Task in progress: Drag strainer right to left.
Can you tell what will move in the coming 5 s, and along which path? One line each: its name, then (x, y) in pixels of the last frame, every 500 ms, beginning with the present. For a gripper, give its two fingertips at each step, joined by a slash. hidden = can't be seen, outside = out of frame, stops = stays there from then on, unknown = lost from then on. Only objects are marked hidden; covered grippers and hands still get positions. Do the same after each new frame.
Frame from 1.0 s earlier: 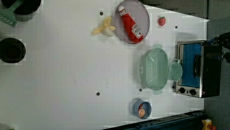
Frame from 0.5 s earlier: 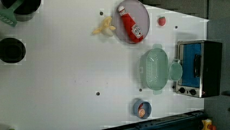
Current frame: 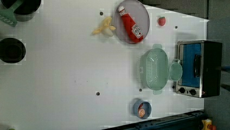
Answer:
green oval strainer: (154, 69) (154, 69) (154, 69) (153, 69) (151, 70) (142, 71) (133, 72) (124, 72) (114, 72) (104, 71) (97, 72)
black robot gripper: (218, 68)/(220, 85) (169, 65)/(172, 80) (151, 61)/(154, 76) (148, 62)/(150, 76) (145, 63)/(145, 77) (134, 63)/(136, 79) (124, 64)/(126, 81) (113, 64)/(116, 82) (103, 61)/(104, 80) (92, 58)/(93, 78) (83, 62)/(85, 81)

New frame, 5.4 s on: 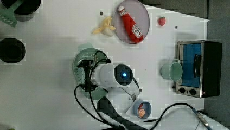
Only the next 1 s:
black robot gripper: (77, 66)/(79, 85) (101, 66)/(105, 86) (150, 52)/(157, 73)

